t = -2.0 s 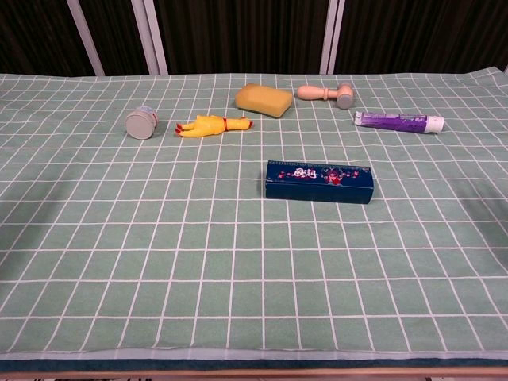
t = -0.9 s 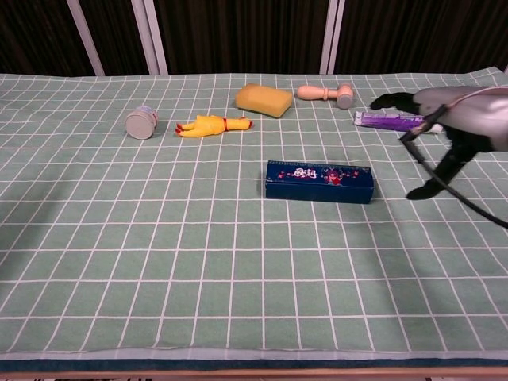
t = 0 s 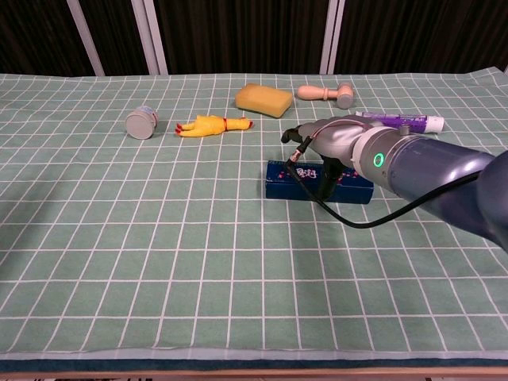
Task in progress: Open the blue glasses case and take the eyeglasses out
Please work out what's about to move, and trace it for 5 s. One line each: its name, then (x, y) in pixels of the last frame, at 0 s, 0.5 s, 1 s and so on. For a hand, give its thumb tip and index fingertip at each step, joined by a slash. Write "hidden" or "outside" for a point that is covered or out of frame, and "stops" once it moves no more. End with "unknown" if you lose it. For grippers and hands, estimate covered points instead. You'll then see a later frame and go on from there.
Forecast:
right robot hand: (317, 201)/(283, 141) (306, 203)/(278, 156) (302, 207)/(277, 165) (300, 206)/(275, 167) (299, 206)/(275, 169) (300, 205)/(276, 168) (302, 200)/(277, 161) (300, 180)/(276, 137) (296, 153)/(275, 110) (314, 171)/(288, 122) (320, 206)/(297, 162)

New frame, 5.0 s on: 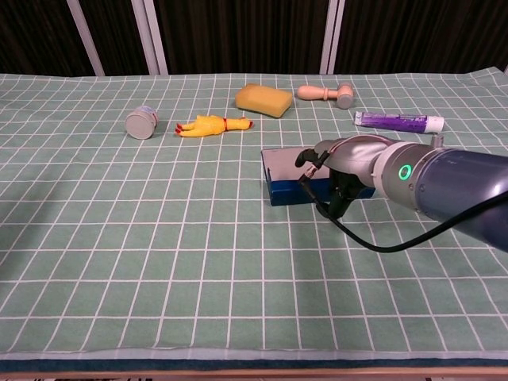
blue glasses case: (318, 175) (308, 184) (297, 205) (328, 216) (362, 215) (375, 208) stops
round wire-frame eyeglasses: hidden hidden (319, 210) (346, 207) (372, 197) (378, 188) stops
right robot hand: (320, 208)/(298, 164) (311, 223)/(294, 194) (329, 259)/(306, 229) (390, 253)/(368, 227) (430, 222)/(409, 194) (426, 203)/(409, 182) (420, 194)/(403, 174) (416, 180)/(398, 158) (402, 168)/(386, 146) (388, 171)/(377, 154) (383, 176)/(374, 164)

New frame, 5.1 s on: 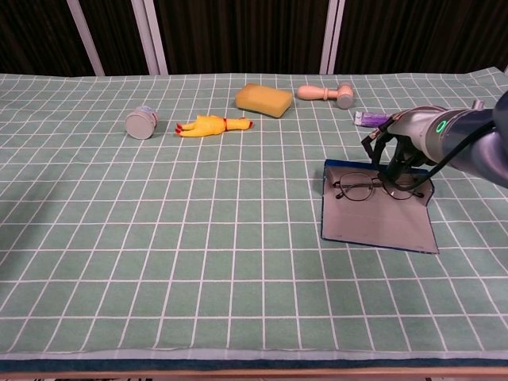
blue glasses case: (379, 206) (379, 209) (379, 210) (379, 210) (378, 210) (378, 212) (368, 206) (348, 187) (335, 178) (329, 170) (311, 151)
round wire-frame eyeglasses: (378, 187) (378, 189) (379, 190) (379, 190) (379, 190) (379, 191) (365, 183) (346, 169) (342, 183) (349, 196) (348, 198)
right robot hand: (383, 176)/(374, 165) (383, 178)/(376, 167) (388, 176)/(381, 167) (391, 178)/(384, 169) (391, 179)/(384, 170) (391, 180)/(384, 171) (378, 172)/(370, 161) (361, 157)/(353, 142) (351, 151)/(343, 134) (345, 144)/(336, 126) (330, 127)/(321, 107)

